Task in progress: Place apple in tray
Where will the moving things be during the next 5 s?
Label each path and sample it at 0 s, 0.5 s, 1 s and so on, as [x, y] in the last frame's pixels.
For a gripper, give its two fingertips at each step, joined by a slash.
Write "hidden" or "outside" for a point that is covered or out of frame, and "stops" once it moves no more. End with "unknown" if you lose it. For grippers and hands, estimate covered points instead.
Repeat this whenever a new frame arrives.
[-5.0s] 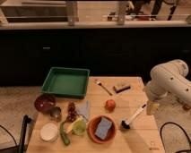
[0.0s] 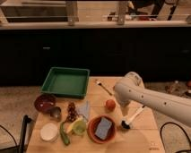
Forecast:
robot's right gripper: [124, 113]/[114, 96] [122, 114]/[112, 97] [121, 115]/[110, 98] [119, 113]/[108, 96] [117, 112]/[106, 96] [116, 112]/[106, 96] [116, 113]/[107, 96] [115, 113]/[106, 97] [112, 111]/[107, 100] [110, 106]/[109, 105] [110, 103]/[110, 102]

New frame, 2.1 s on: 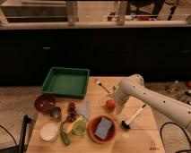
red apple: [110, 105] [110, 105] [110, 105] [111, 105] [111, 105] [111, 104] [113, 102] [110, 98] [107, 94] [105, 91] [102, 88]
robot's right gripper: [117, 112]/[106, 96] [116, 113]/[106, 96] [116, 113]/[106, 96] [115, 113]/[106, 97] [112, 110]/[107, 102] [110, 106]/[109, 105] [111, 103]/[110, 102] [109, 99]/[109, 98] [106, 94]/[106, 93] [102, 91]/[101, 90] [100, 88]/[99, 88]

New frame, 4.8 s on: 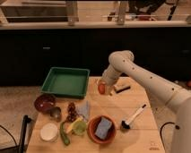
red apple: [103, 88] [100, 87] [96, 85] [92, 84] [87, 83] [86, 83] [84, 82] [84, 81] [83, 81] stops
robot's right gripper: [101, 89]/[101, 88] [98, 87]/[98, 86] [95, 86]/[94, 85] [90, 85]/[90, 84] [86, 84]/[86, 83] [85, 84]/[84, 83] [83, 83]/[83, 82] [83, 82]/[82, 81] [82, 82]/[81, 81] [81, 81]/[81, 80] [82, 82]/[79, 79]

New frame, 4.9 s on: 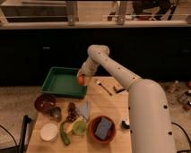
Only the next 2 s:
robot's right gripper: [81, 82]/[79, 80] [83, 84]/[77, 77] [83, 84]/[77, 77] [84, 85]/[76, 76] [86, 87]/[75, 74]

